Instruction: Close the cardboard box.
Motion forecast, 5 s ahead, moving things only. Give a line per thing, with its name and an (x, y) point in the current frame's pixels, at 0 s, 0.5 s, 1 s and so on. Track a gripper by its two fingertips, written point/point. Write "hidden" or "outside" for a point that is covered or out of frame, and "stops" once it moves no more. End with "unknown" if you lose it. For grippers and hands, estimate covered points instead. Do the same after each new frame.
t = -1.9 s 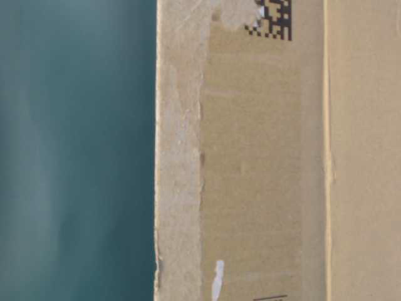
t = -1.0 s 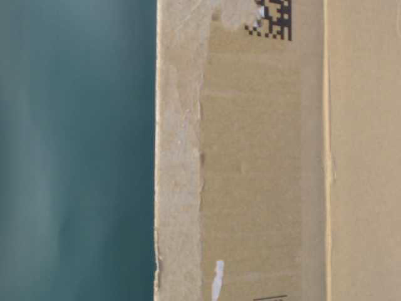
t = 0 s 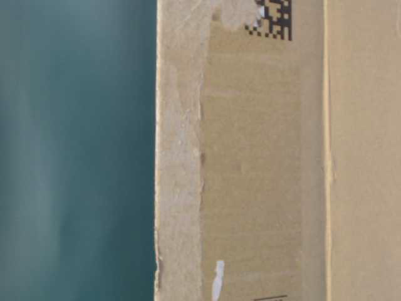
left gripper: outside outside (211, 227)/(209, 229) (219, 198)/(216, 200) (226, 168)/(224, 170) (238, 143)/(235, 144) (250, 132)/(246, 132) stops
right gripper: outside outside (199, 91)/(196, 93) (215, 90)/(212, 91) (231, 88)/(228, 90) (242, 85)/(239, 87) (232, 83)/(229, 85) (216, 85)/(213, 87) outside outside (227, 25)/(221, 27)

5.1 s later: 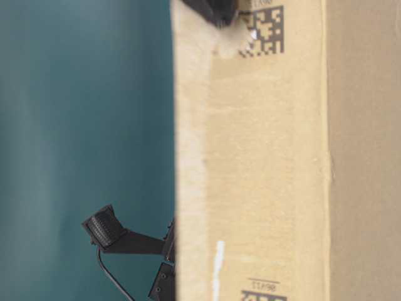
cardboard box: (288, 150) (314, 153) (317, 153) (314, 154) (311, 154) (310, 154) (306, 154) (308, 154) (317, 153) (326, 153) (326, 153)
left gripper: (251, 135)/(246, 133) (251, 135)/(246, 133) (229, 146)/(227, 146) (202, 160)/(203, 162) (185, 172)/(189, 176) (213, 177)/(215, 181) (211, 179)/(212, 182) (217, 178)/(218, 180) (242, 177)/(241, 176) (268, 177)/(264, 172) (266, 185)/(264, 181)
right gripper: (227, 25)/(221, 27) (276, 42)/(270, 44) (287, 46)/(280, 48) (287, 46)/(280, 49) (288, 47)/(280, 50) (288, 47)/(280, 50) (287, 48)/(280, 51) (286, 49)/(278, 52) (283, 51)/(276, 54) (281, 53)/(274, 57) (269, 64)/(262, 67)

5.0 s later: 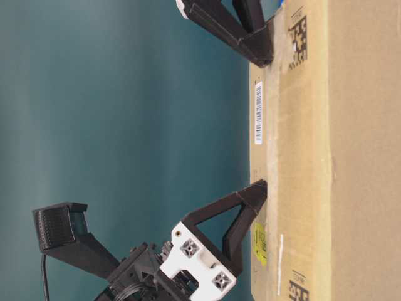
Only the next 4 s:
left gripper: (266, 185)/(264, 181) (271, 187)/(266, 181) (272, 199)/(266, 193) (274, 227)/(266, 221) (276, 266)/(268, 261) (277, 279)/(269, 273) stops
right gripper: (269, 64)/(262, 67) (275, 66)/(268, 70) (275, 70)/(268, 73) (275, 71)/(267, 74) (275, 72)/(267, 75) stops

